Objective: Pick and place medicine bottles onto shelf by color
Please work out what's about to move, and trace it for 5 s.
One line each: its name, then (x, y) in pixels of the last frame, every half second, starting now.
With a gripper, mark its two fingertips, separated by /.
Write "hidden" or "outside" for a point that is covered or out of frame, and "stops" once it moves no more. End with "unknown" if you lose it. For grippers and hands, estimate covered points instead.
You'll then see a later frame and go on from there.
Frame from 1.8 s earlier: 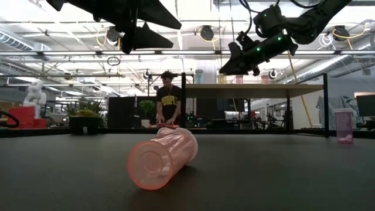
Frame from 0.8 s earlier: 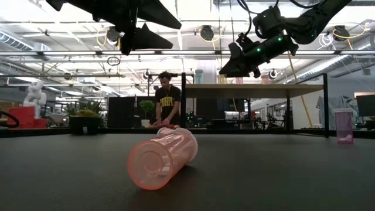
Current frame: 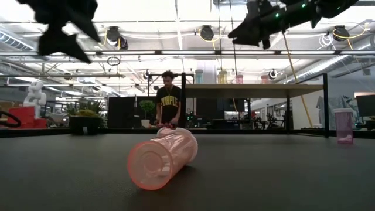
robot's left gripper: (91, 63)/(99, 43) (76, 69)/(86, 50) (41, 75)/(44, 56) outside outside outside outside outside outside outside outside
robot's right gripper: (229, 37)/(233, 42) (236, 22)/(238, 31) outside/(281, 17) outside outside outside outside outside outside outside outside

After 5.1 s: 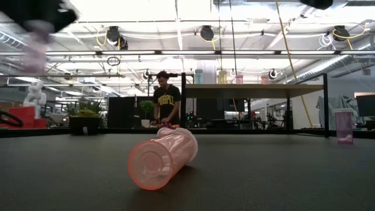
purple medicine bottle: (36, 49) (120, 24) (206, 35) (233, 48) (238, 26) (236, 18) (237, 16) hidden hidden hidden hidden
robot's left gripper: (44, 43)/(25, 34) (122, 17)/(117, 10) (203, 30)/(206, 25) (230, 43)/(234, 40) (234, 23)/(236, 16) (232, 13)/(233, 6) (232, 14)/(234, 6) (225, 5)/outside outside outside outside
robot's right gripper: outside outside/(274, 3) (305, 6)/(307, 22) (297, 16)/(301, 27) outside/(258, 8) (233, 10)/(235, 21) (231, 15)/(233, 22) (231, 1)/(231, 7) outside outside outside

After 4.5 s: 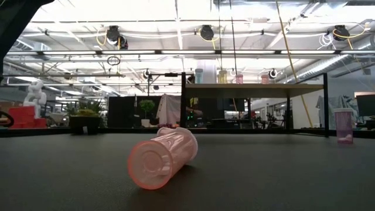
purple medicine bottle: hidden hidden hidden hidden hidden (237, 32) (241, 57) (243, 77) stops
robot's left gripper: outside outside outside outside outside (208, 19)/(216, 9) (201, 11)/(206, 2) (201, 12)/(207, 5) (201, 12)/(207, 6) (197, 14)/(204, 10) (172, 21)/(182, 17)
robot's right gripper: outside outside outside outside outside (229, 7)/(232, 12) (242, 58)/(245, 60) (239, 72)/(242, 74) (238, 73)/(241, 75) (237, 69)/(242, 73) (246, 41)/(251, 49)

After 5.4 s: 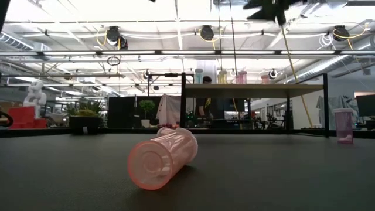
orange medicine bottle: (170, 137) (170, 137) (170, 137) (170, 137) (170, 137) (172, 137) (181, 137) (197, 135) (217, 85) (253, 48) (269, 55)
robot's left gripper: (156, 3)/outside (140, 4)/outside (128, 47)/(149, 38) (103, 21)/(120, 9) (96, 19)/(113, 9) (96, 19)/(113, 8) (96, 19)/(113, 7) (96, 18)/(113, 7) (97, 18)/(113, 8) (98, 20)/(115, 10) (105, 18)/(122, 7)
robot's right gripper: (243, 11)/(247, 20) outside (223, 21)/(230, 35) (164, 82)/(179, 97) (155, 121)/(174, 133) (161, 126)/(179, 136) (175, 133)/(187, 140) (187, 135)/(198, 141) (197, 88)/(204, 93) (251, 27)/(256, 31) (264, 51)/(269, 52)

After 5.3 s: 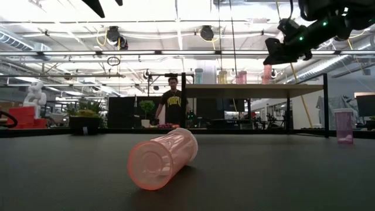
orange medicine bottle: (267, 71) (267, 78) (268, 79) stops
robot's left gripper: (104, 18)/(121, 7) (99, 20)/(115, 12) (100, 20)/(115, 12) (100, 23)/(115, 17) (99, 25)/(115, 18) (91, 7)/outside (48, 26)/(59, 6) (65, 45)/(69, 20) (92, 46)/(89, 30) (97, 48)/(96, 33) (98, 48)/(92, 32)
robot's right gripper: (264, 63)/(269, 63) (263, 73)/(268, 74) (265, 73)/(270, 73) (265, 75)/(270, 75) (263, 59)/(271, 60) (249, 21)/(255, 22) (232, 18)/(240, 22) (294, 43)/(302, 52) outside outside outside

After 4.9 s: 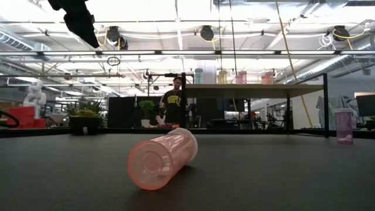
teal medicine bottle: hidden hidden hidden hidden hidden (214, 12) (203, 1) (201, 2) (201, 2) (202, 4) (203, 5)
robot's left gripper: (97, 48)/(92, 32) (98, 48)/(94, 32) (98, 49)/(98, 33) (116, 45)/(120, 26) outside outside outside outside outside outside outside
robot's right gripper: outside outside outside outside (245, 36)/(248, 45) (210, 3)/(212, 8) outside outside outside outside/(202, 1) outside/(202, 1)

